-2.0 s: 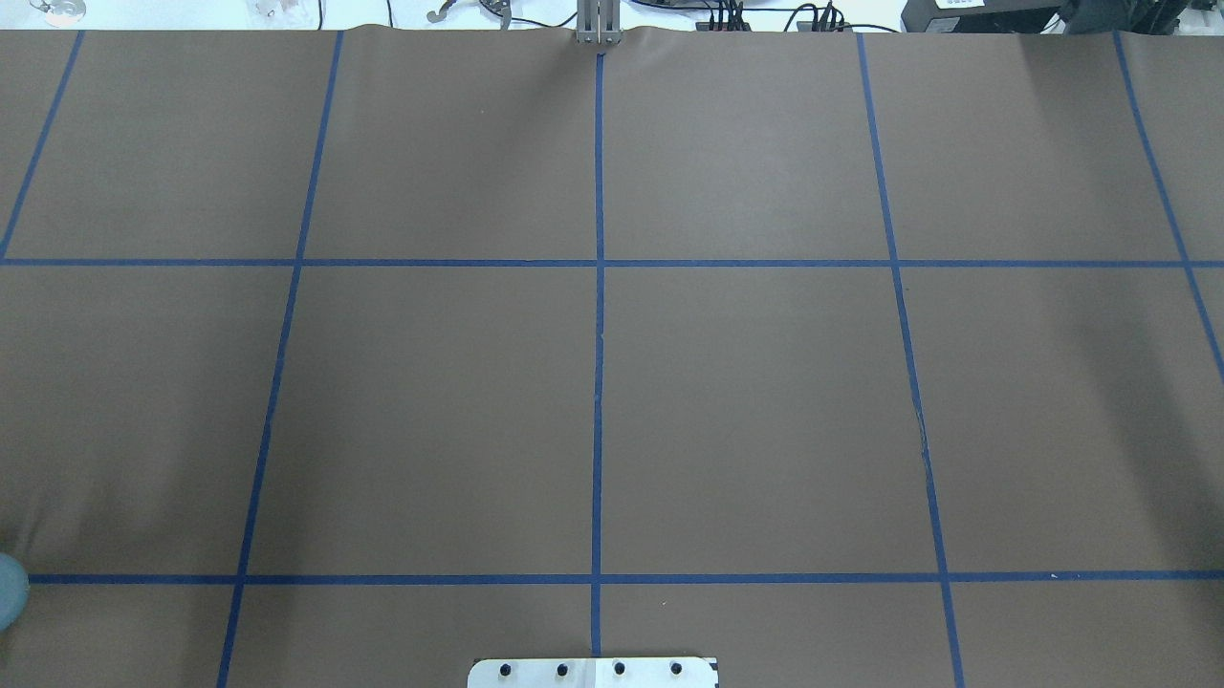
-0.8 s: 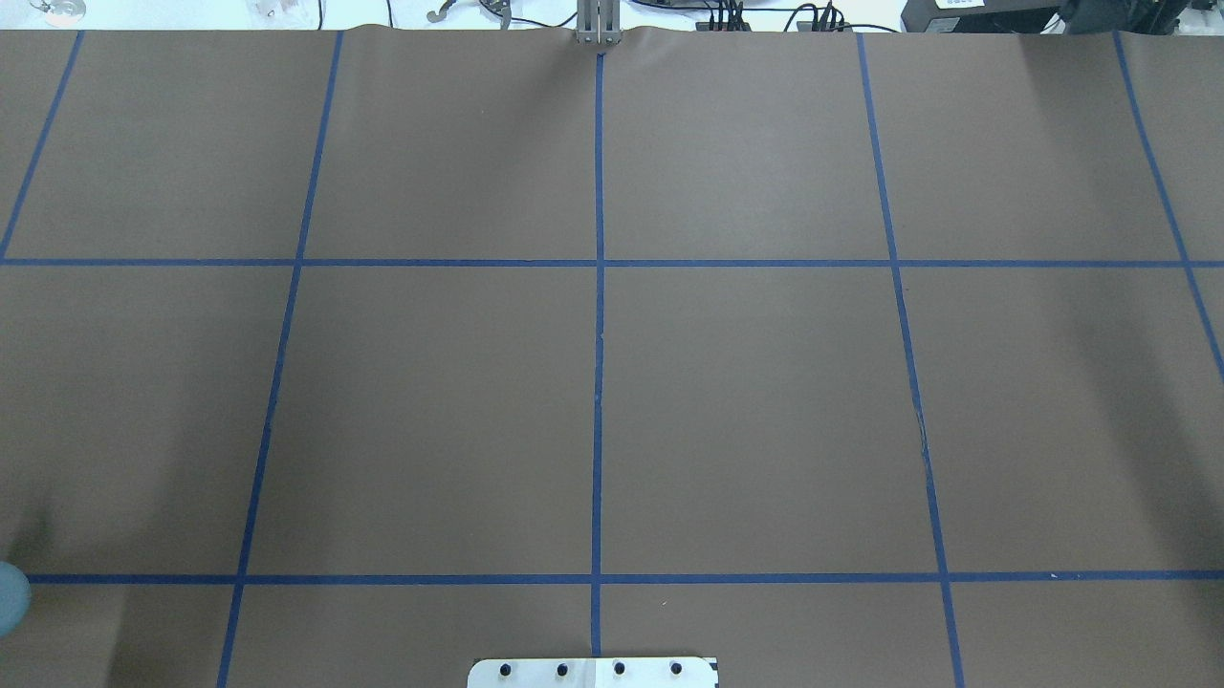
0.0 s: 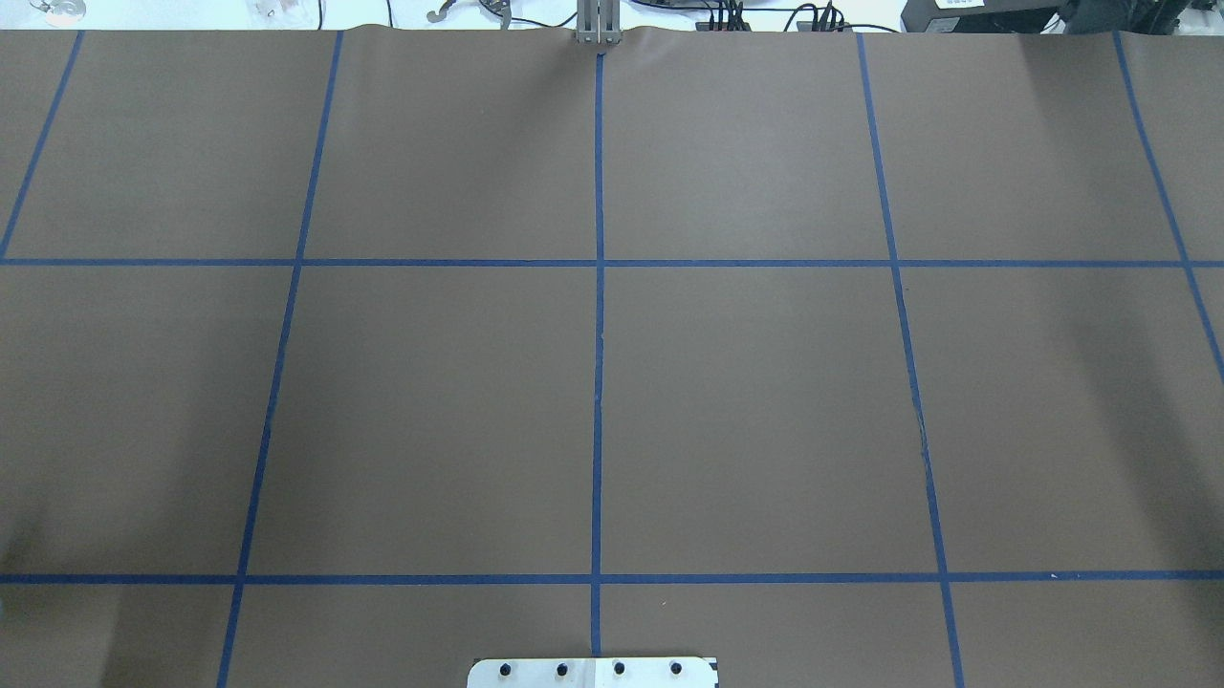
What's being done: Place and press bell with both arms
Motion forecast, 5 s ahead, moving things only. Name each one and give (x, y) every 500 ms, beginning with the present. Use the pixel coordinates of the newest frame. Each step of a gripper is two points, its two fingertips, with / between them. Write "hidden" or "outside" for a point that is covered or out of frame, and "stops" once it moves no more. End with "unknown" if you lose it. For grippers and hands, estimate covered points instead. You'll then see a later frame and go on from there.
light blue bell: hidden hidden hidden hidden hidden (365, 198) (488, 230) (526, 247) (564, 264) (601, 280) hidden
robot's left gripper: outside outside outside outside (147, 222)/(207, 201) (349, 215)/(401, 205) (479, 238)/(528, 238) (557, 264)/(604, 265) (591, 262)/(637, 264) stops

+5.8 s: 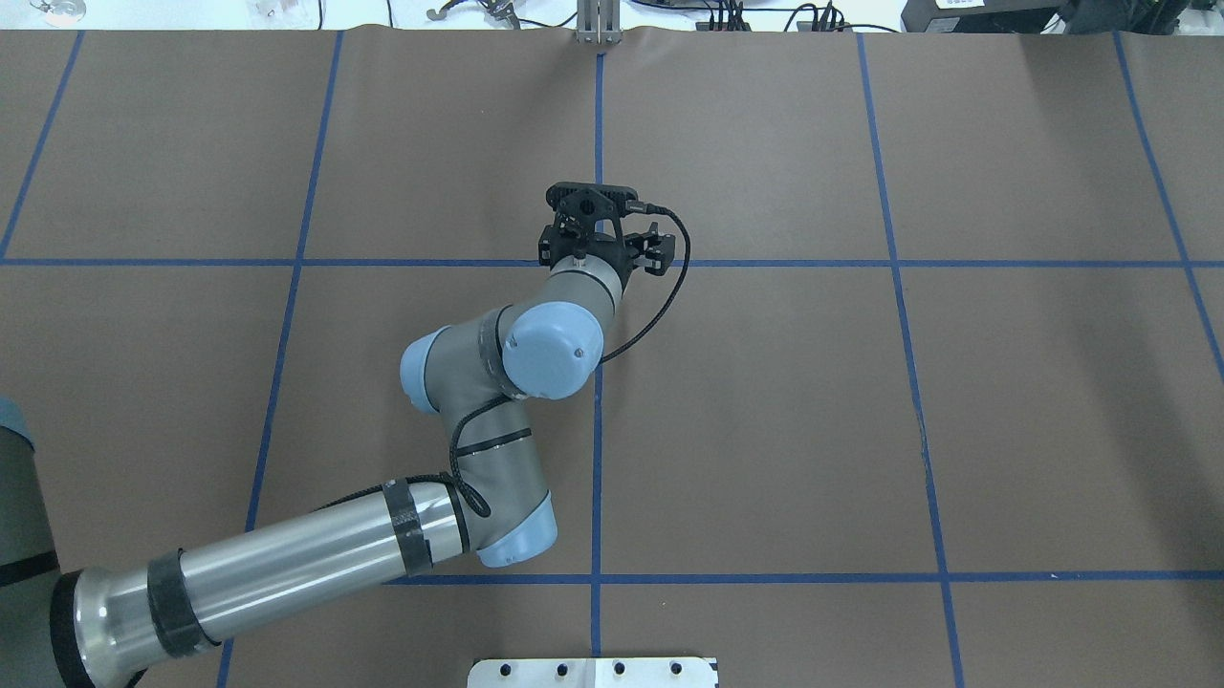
robot's left gripper: (589, 234)/(656, 239) (519, 152)/(585, 160) (339, 138)/(402, 153) (152, 172)/(214, 193) (31, 206)/(96, 227) outside/(13, 270) outside stops
robot's right gripper: outside outside (1101, 208)/(1172, 206) (832, 196)/(909, 198) (648, 203)/(722, 209) (593, 213)/(635, 219) (599, 233)/(609, 235) (600, 249)/(600, 249) (600, 259)/(600, 259) (603, 266)/(603, 266) (605, 271)/(605, 271)

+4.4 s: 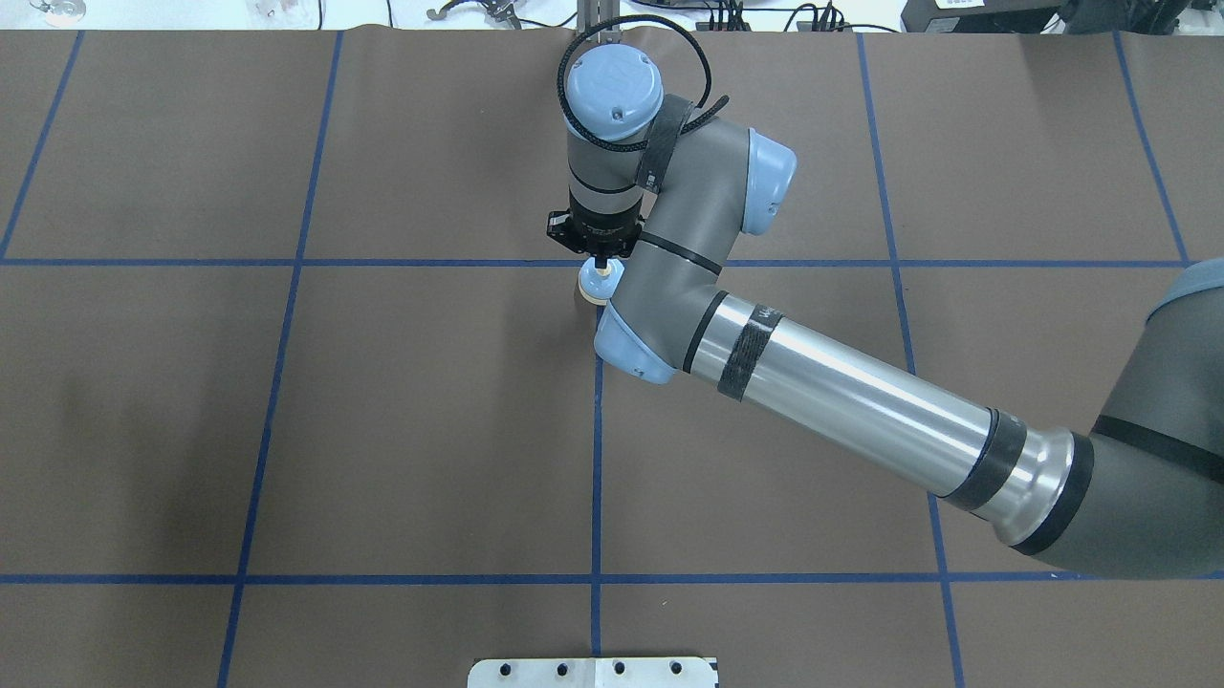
robot's right gripper: (603, 264)/(603, 264) (605, 270)/(605, 270) (605, 273)/(605, 273) (598, 250)/(598, 250) (647, 223)/(654, 224) (806, 218)/(871, 217) (1057, 231)/(1134, 212) outside outside outside outside

